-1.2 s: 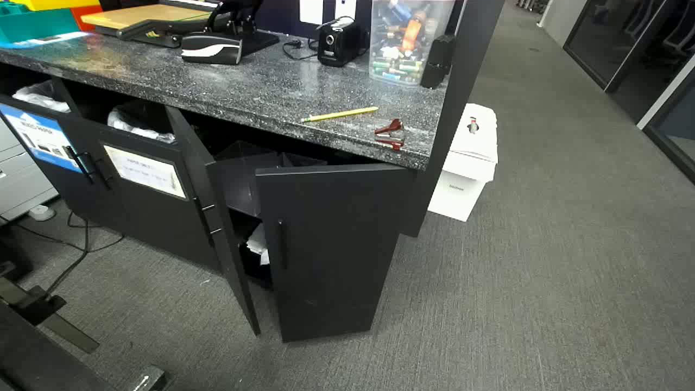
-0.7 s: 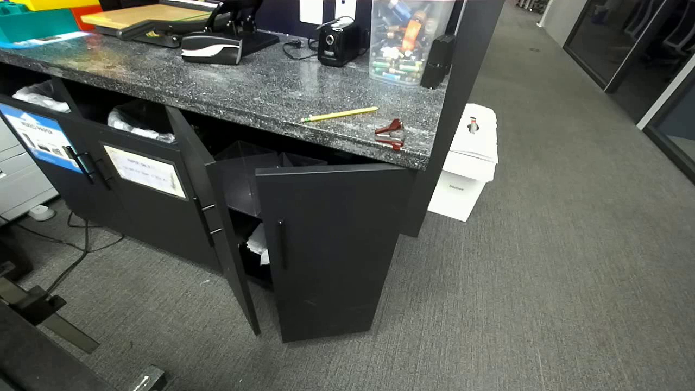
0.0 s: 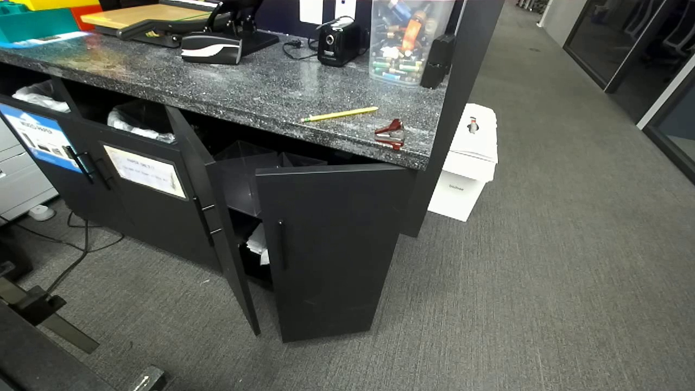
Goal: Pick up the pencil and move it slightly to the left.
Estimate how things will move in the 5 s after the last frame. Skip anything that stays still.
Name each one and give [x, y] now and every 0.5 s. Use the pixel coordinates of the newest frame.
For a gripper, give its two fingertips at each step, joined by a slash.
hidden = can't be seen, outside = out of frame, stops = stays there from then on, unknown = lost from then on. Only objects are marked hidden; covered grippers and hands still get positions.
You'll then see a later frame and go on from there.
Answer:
yellow pencil: [340, 114] [340, 114] [340, 114] [340, 114] [340, 114] [340, 114] [340, 114] [336, 111] [304, 78] [283, 75] [273, 82]
gripper: outside outside outside [367, 34]/[343, 11] [360, 96]/[342, 73] [342, 122]/[327, 100] [334, 122]/[325, 107] [326, 116]/[325, 113] [298, 86]/[297, 82] [258, 73]/[256, 70] [266, 88]/[263, 85]

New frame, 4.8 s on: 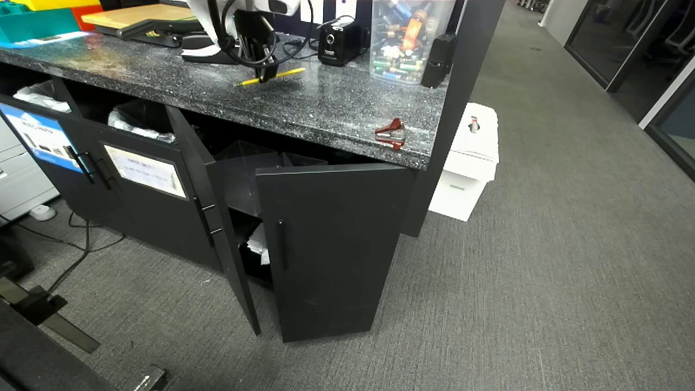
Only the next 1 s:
gripper: [263, 83]/[260, 80] [268, 91]/[264, 85] [255, 75]/[244, 55]

